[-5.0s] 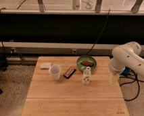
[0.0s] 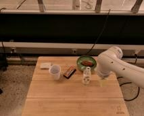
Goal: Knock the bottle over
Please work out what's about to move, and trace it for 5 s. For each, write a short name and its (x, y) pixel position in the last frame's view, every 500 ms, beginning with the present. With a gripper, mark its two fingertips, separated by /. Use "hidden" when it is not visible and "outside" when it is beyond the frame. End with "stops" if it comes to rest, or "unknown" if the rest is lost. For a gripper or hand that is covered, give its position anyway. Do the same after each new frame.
clear plastic bottle: (87, 76) (86, 76) (86, 76) (85, 76) (85, 76) (84, 76) (84, 76) (83, 76) (83, 76) stops
robot's right gripper: (101, 87)/(95, 72) (100, 87)/(94, 72) (99, 88)/(92, 72) (98, 87)/(91, 72) (97, 87)/(90, 72) (97, 87)/(89, 72) (96, 87)/(88, 73) (96, 88)/(87, 73) (95, 88)/(87, 73) (95, 87)/(87, 73) (90, 80)/(87, 75)

